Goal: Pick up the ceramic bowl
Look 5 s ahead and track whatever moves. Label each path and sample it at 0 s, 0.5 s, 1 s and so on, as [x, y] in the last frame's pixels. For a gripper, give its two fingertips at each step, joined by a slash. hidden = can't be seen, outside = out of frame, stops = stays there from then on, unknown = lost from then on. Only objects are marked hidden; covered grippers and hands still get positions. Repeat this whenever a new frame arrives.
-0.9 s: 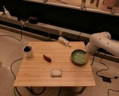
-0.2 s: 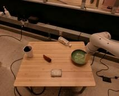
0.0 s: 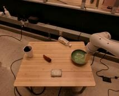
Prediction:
robot's right gripper: [85, 61]/[85, 49] [85, 61]/[85, 49] [85, 61]/[85, 49] [86, 61]/[85, 49] [92, 57]/[87, 46] [88, 61]/[83, 50] [86, 66]/[81, 55] [85, 66]/[79, 55] [83, 67]/[77, 57] [82, 65]/[79, 60] [80, 62]/[80, 62]

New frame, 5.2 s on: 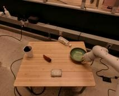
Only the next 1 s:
green ceramic bowl: [79, 55] [79, 53] [80, 53]
robot's right gripper: [82, 62]/[81, 61] [84, 60]/[84, 59] [85, 60]/[85, 59]

